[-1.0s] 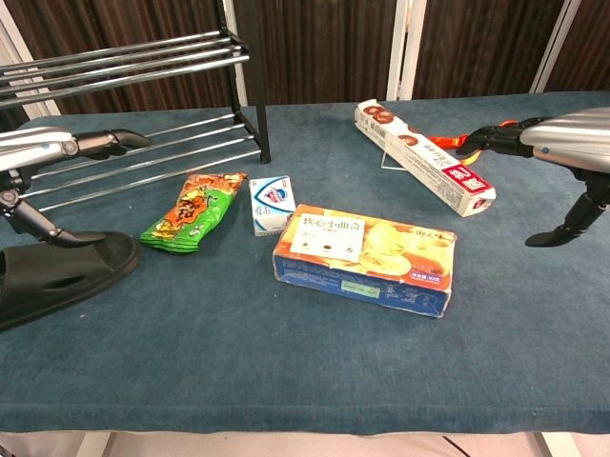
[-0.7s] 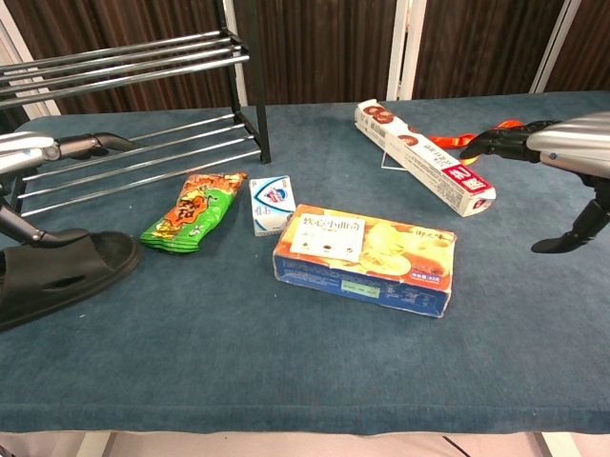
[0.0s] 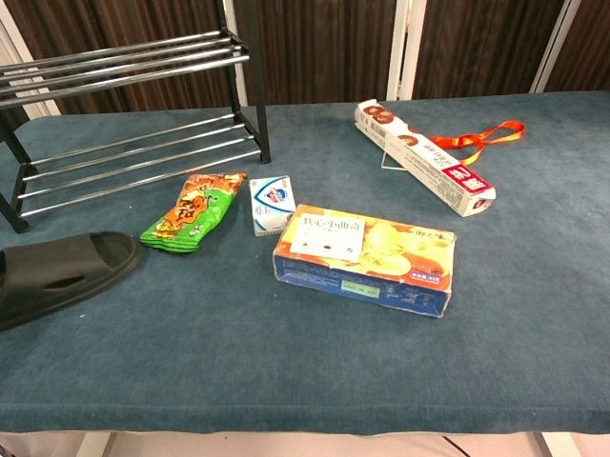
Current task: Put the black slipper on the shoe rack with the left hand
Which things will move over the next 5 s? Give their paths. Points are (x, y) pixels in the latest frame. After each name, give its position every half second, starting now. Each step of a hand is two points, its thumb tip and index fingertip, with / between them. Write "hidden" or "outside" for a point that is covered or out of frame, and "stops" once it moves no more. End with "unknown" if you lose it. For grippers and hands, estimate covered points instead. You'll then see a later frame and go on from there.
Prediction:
black slipper: (46, 280) (46, 280) (46, 280) (49, 280) (63, 282) (99, 236) (133, 182) (97, 160) (85, 149) (94, 137) (97, 139)
left robot hand: outside outside outside outside outside (46, 288)/(53, 223) (118, 218)/(99, 185) (93, 189)/(64, 166) (88, 175)/(57, 158) (97, 164)/(67, 149) (100, 153)/(61, 142)

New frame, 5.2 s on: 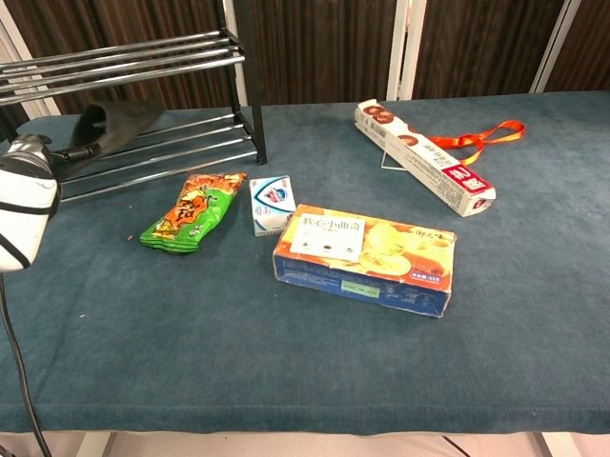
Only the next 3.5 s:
black slipper: (95, 144) (115, 153) (129, 153) (134, 155) (134, 155) (134, 155) (134, 153) (133, 149)
left robot hand: (100, 149)/(54, 141) (114, 143)/(72, 132) (138, 145)/(100, 124) (146, 146)/(112, 114) (161, 181)/(145, 152) (173, 217)/(172, 195) (179, 209)/(178, 188) (184, 202)/(183, 180)

